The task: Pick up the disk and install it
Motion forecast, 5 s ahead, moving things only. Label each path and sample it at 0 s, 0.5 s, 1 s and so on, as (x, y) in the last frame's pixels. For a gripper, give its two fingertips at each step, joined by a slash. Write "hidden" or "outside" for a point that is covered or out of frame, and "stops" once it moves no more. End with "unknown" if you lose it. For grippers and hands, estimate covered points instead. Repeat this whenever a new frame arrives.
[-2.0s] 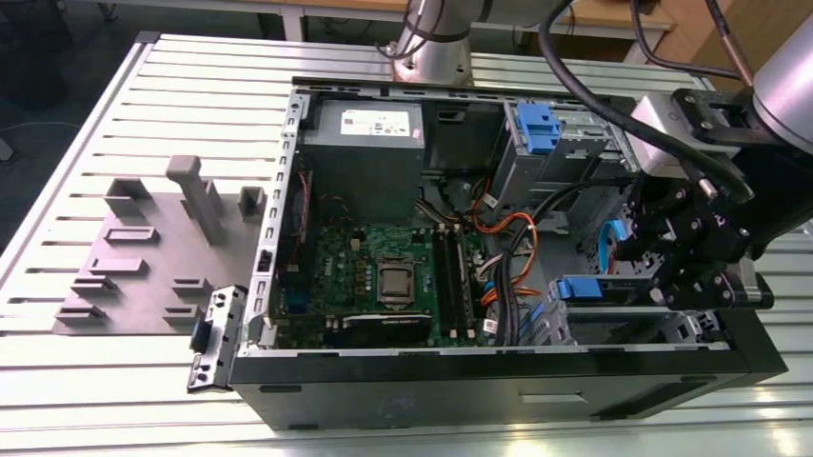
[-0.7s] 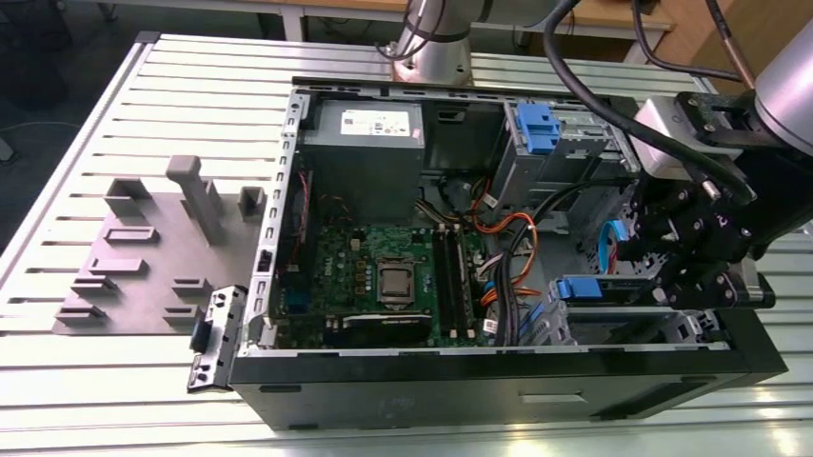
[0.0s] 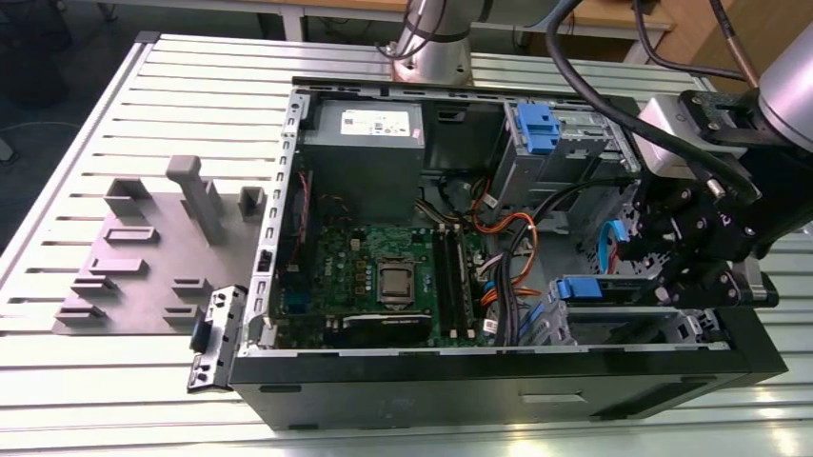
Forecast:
gripper: (635, 255)/(650, 294) (635, 255)/(650, 294) (635, 255)/(651, 294) (636, 254)/(651, 293) (638, 251)/(654, 290) (639, 250)/(655, 289) (639, 249)/(655, 288) (636, 244)/(652, 282) (633, 237)/(648, 275) (629, 236)/(644, 272) (625, 239)/(639, 276)

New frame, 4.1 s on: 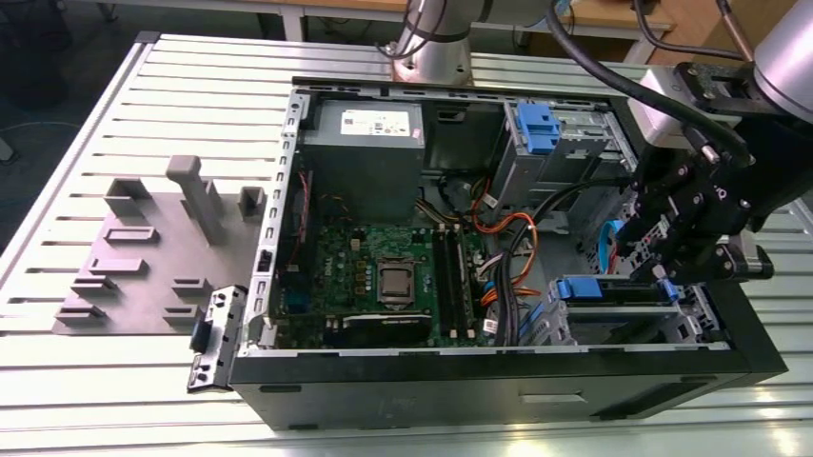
gripper: (632, 236)/(647, 274) (628, 236)/(643, 273) (624, 240)/(638, 276) (624, 241)/(637, 277) (624, 241)/(637, 277) (625, 247)/(635, 273) (628, 255)/(631, 265) (628, 257)/(631, 263) (629, 259)/(632, 265) (632, 266)/(634, 272) (633, 269)/(636, 275)

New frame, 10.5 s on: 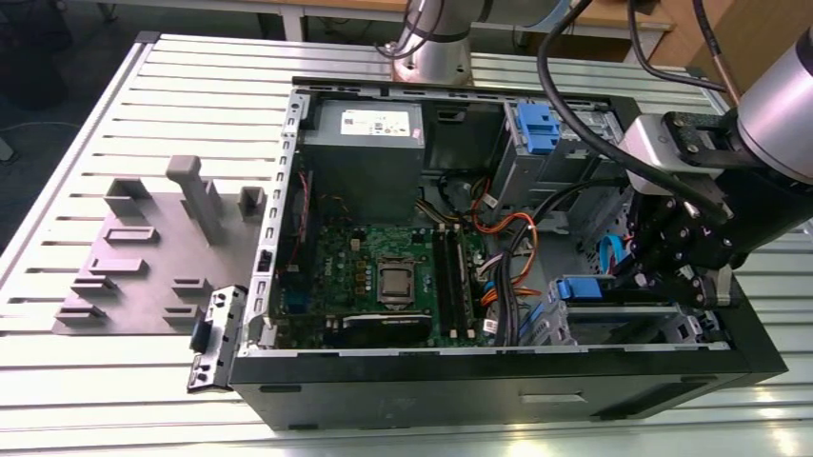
gripper: (629, 274)/(632, 280) (628, 271)/(633, 283) (628, 266)/(635, 286) (633, 261)/(640, 281) (639, 261)/(646, 281) (646, 261)/(653, 281) (650, 257)/(658, 277) (651, 256)/(659, 276) stops

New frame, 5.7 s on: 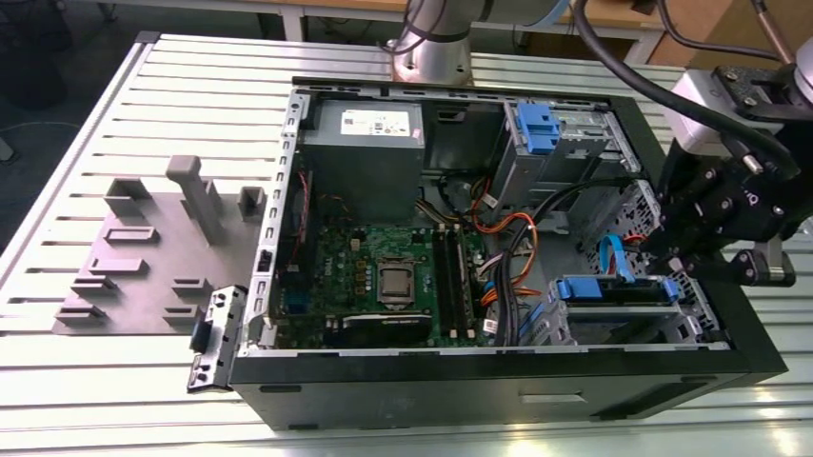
gripper: (655, 247)/(663, 267) (651, 240)/(658, 259) (651, 235)/(658, 254) (657, 235)/(665, 254) (660, 236)/(668, 254) (663, 237)/(670, 255) (664, 238)/(672, 256) (662, 238)/(670, 256) stops

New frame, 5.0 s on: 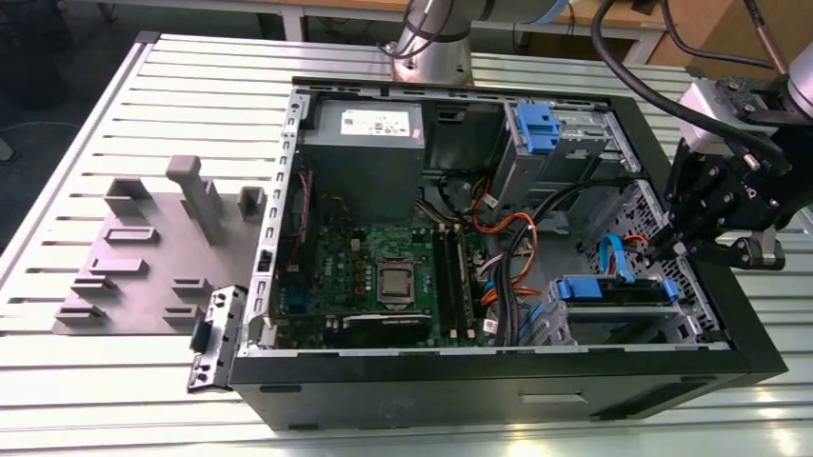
gripper: (665, 244)/(667, 250) (662, 244)/(665, 250) (653, 244)/(656, 250) (651, 246)/(654, 252) (654, 251)/(656, 257) (657, 257)/(659, 263) (659, 263)/(662, 269) (661, 267)/(664, 274) stops

